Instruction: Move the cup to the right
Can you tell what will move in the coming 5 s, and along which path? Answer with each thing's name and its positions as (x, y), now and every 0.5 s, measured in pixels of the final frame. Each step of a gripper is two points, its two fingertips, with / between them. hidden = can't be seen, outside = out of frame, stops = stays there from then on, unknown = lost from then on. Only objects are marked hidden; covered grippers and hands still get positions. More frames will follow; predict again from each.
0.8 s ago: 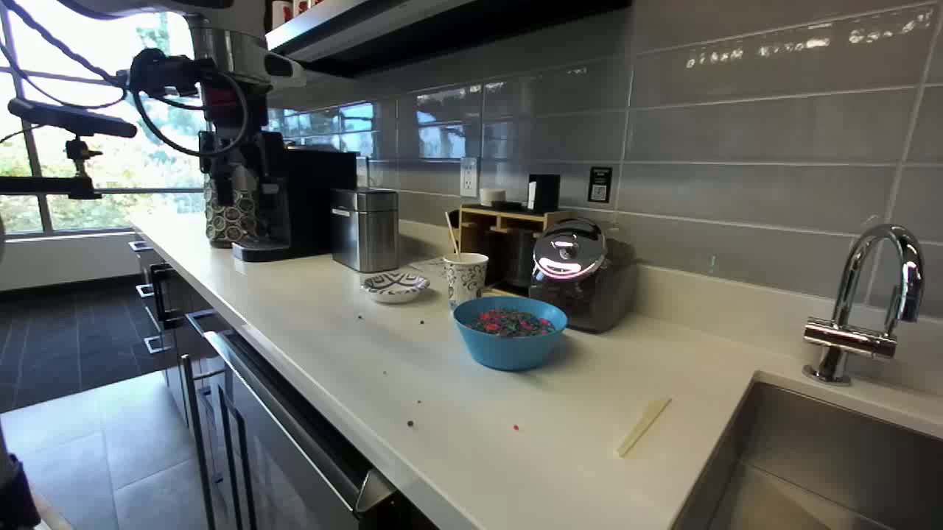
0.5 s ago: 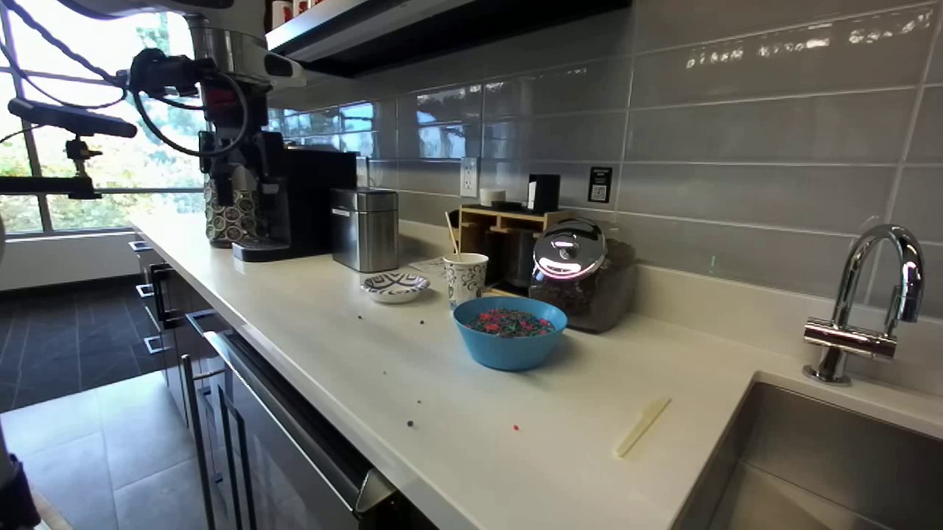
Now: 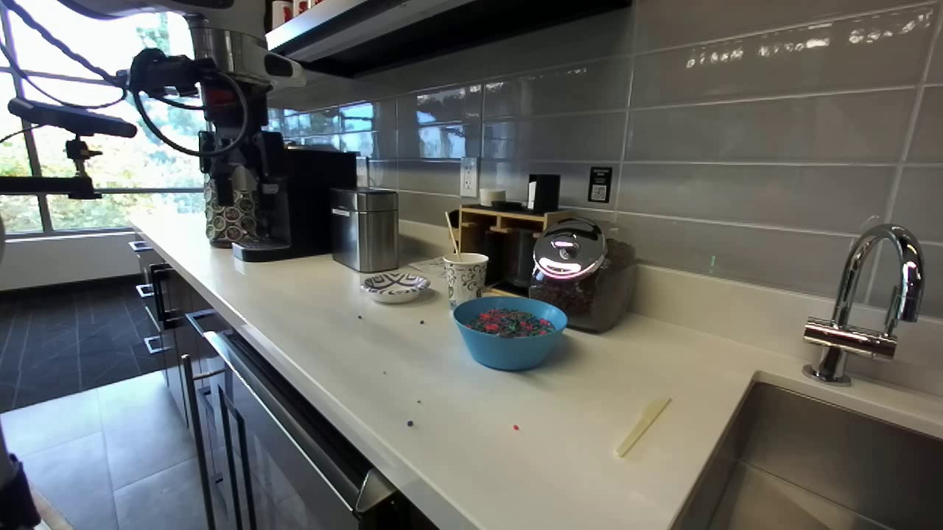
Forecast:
gripper: (270, 211)/(231, 207) (320, 214)/(289, 203) (389, 221)/(371, 204) (424, 233)/(417, 216) (441, 247)/(438, 230) (459, 253)/(461, 235) (470, 271)/(475, 254) (471, 279)/(473, 272) (477, 277)/(477, 277) (478, 273)/(478, 273) (460, 260)/(460, 260)

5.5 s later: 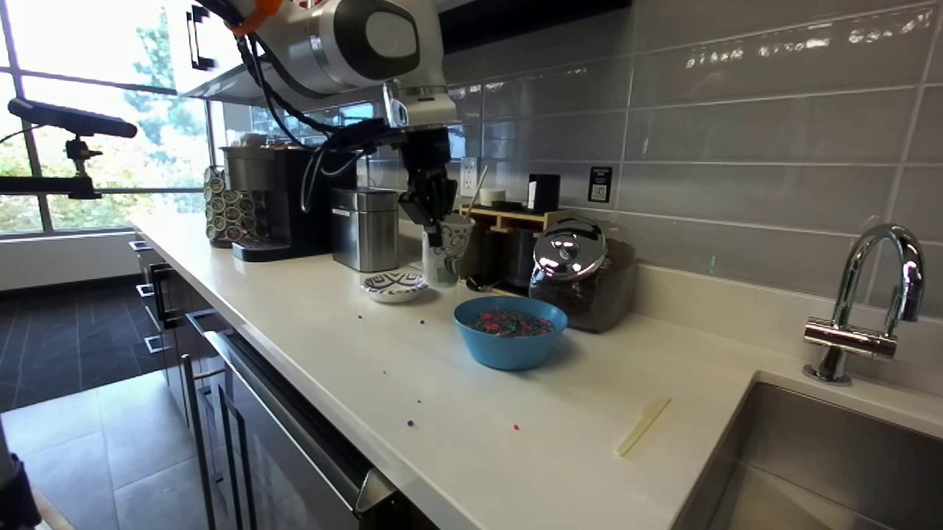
patterned paper cup with stirrer: (446, 250) (472, 261) (491, 263) (543, 254) (622, 244) (652, 254) (651, 283) (649, 313) stops
gripper: (439, 245)/(439, 245) (454, 254)/(454, 254) (468, 255)/(468, 255) (523, 243)/(523, 243) (601, 234)/(601, 234) (636, 243)/(636, 243) (639, 281)/(639, 281) (638, 306)/(638, 306) (632, 317)/(641, 313) (620, 285)/(644, 267) (586, 247)/(597, 225)

